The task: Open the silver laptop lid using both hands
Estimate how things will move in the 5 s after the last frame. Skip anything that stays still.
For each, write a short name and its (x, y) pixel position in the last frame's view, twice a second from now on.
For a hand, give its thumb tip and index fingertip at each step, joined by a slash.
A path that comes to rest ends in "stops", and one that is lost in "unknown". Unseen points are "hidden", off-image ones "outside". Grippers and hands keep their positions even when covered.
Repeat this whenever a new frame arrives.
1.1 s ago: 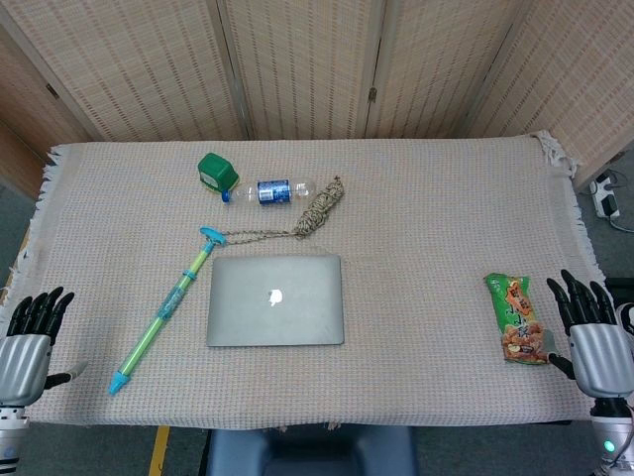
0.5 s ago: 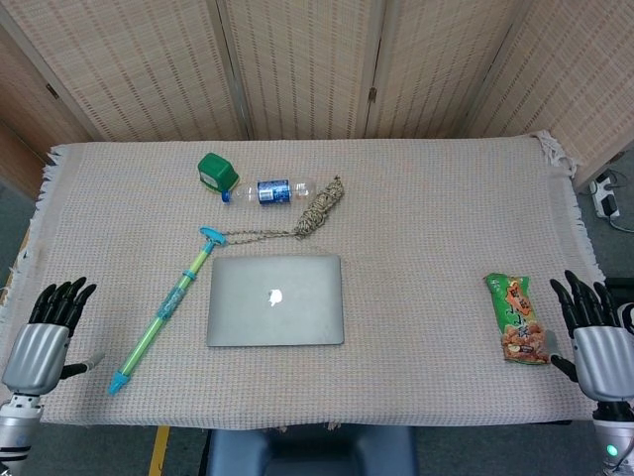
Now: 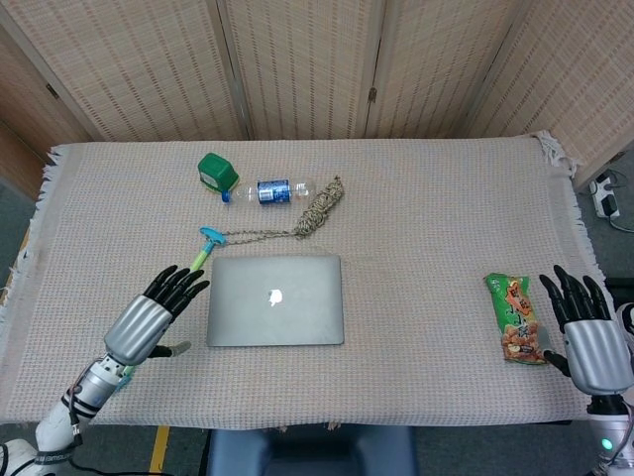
silver laptop: (275, 300) (275, 300) (275, 300) (275, 300) (276, 300) (277, 295) (277, 283) (275, 273) (276, 271) stops
left robot hand: (189, 344)/(209, 283) (248, 350)/(284, 299) (276, 352)/(314, 302) (273, 349)/(307, 298) (273, 347)/(305, 298) (278, 342)/(305, 296) (277, 324)/(301, 288) (273, 294)/(296, 261) (275, 282)/(298, 248) (276, 281)/(299, 248) (281, 277)/(303, 244)
right robot hand: (542, 327)/(540, 276) (539, 329)/(536, 276) (542, 331)/(541, 279) (546, 333)/(545, 281) (547, 333)/(548, 282) (543, 335)/(543, 284) (511, 348)/(504, 295) (441, 361)/(416, 319) (386, 353)/(355, 323) (344, 326)/(315, 306) (335, 326)/(307, 307)

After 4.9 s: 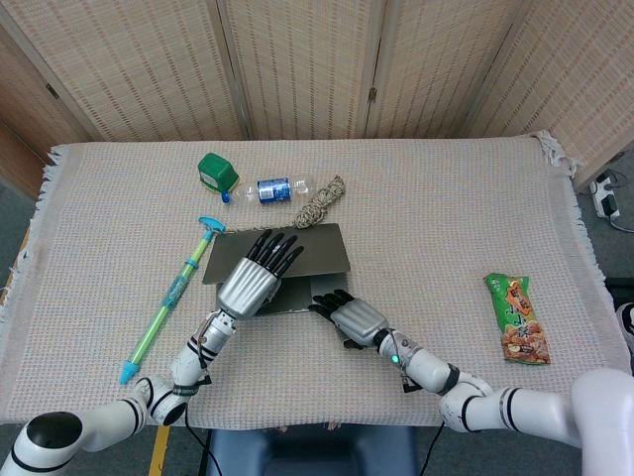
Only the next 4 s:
silver laptop: (277, 269) (276, 266) (275, 265) (273, 251) (271, 242) (270, 235) stops
left robot hand: (280, 280)/(303, 247) (282, 267)/(302, 231) (275, 234)/(292, 194) (250, 205)/(259, 161) (224, 198)/(223, 147) (199, 193)/(192, 142) (182, 204)/(174, 153) (144, 242)/(133, 190) (98, 296)/(81, 242)
right robot hand: (336, 326)/(308, 307) (333, 324)/(305, 306) (332, 322)/(304, 304) (331, 319)/(304, 300) (330, 318)/(303, 299) (330, 317)/(304, 297) (341, 313)/(312, 290) (397, 303)/(369, 269) (494, 308)/(477, 260)

